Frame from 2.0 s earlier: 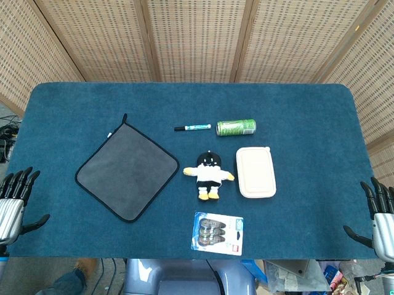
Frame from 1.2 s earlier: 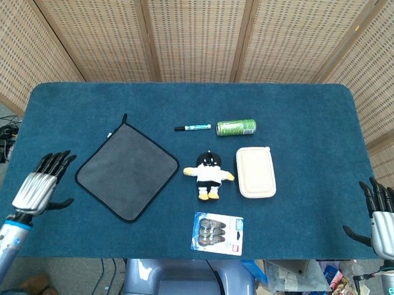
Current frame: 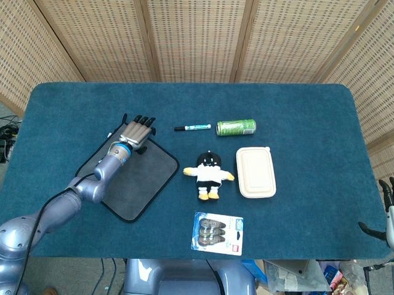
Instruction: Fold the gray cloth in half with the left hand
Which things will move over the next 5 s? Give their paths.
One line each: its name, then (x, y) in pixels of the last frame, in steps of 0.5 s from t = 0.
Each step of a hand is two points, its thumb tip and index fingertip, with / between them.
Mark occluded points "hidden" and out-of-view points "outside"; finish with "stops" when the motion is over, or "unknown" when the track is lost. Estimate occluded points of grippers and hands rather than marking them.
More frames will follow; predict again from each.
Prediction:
gray and green cloth: (127, 172) (127, 172) (127, 172) (127, 172) (127, 172) (127, 172) (127, 172) (126, 173) (122, 177) (117, 181) (115, 184)
left robot hand: (147, 148)/(155, 134) (150, 151)/(159, 138) (151, 151)/(159, 139) (150, 149)/(156, 141) (150, 149)/(153, 144) (150, 149)/(153, 145) (148, 150)/(151, 146) (144, 154)/(145, 150) (131, 167)/(132, 164) (112, 183)/(114, 179) (104, 197)/(108, 187)

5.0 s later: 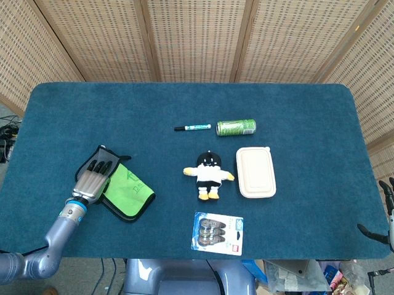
left robot hand: (104, 197)/(108, 187) (104, 200)/(109, 190) (101, 202)/(106, 190) (100, 203)/(108, 187) (99, 206)/(111, 176) (99, 178)/(111, 146) (105, 166)/(115, 149) (108, 165)/(113, 155) (108, 165)/(110, 160) (103, 165)/(105, 161) (88, 171)/(91, 167)
right robot hand: (358, 225)/(379, 181) (358, 225)/(379, 181) (358, 225)/(380, 181) (358, 225)/(379, 181) (358, 225)/(379, 181) (355, 226)/(376, 181) (355, 226)/(376, 181) (355, 225)/(375, 181) (354, 225)/(375, 181) (353, 226)/(373, 182) (351, 226)/(369, 183)

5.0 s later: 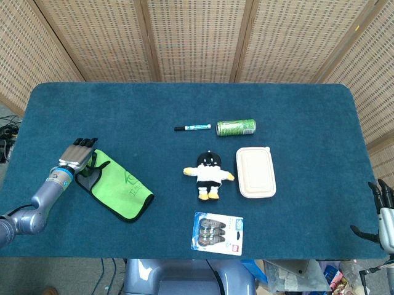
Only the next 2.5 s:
left robot hand: (88, 171)/(91, 167) (81, 175)/(84, 171) (77, 177)/(81, 167) (69, 176)/(76, 146) (47, 169)/(49, 135) (35, 179)/(29, 139)

